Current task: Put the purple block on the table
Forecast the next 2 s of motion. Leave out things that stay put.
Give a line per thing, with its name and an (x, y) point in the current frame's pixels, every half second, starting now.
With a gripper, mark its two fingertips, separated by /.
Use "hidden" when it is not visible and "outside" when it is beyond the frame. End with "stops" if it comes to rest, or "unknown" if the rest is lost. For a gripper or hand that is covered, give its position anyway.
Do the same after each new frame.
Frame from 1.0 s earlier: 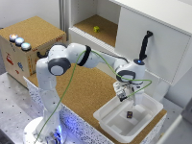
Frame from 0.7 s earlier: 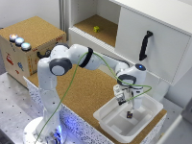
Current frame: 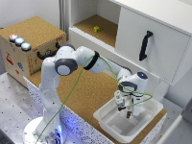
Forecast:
purple block: (130, 115) (130, 114) (129, 112) (124, 99) (119, 87)
gripper: (134, 114)/(132, 106) (134, 116)/(132, 108) (134, 111)/(133, 108) (133, 100)/(132, 96) (124, 84)/(122, 81)

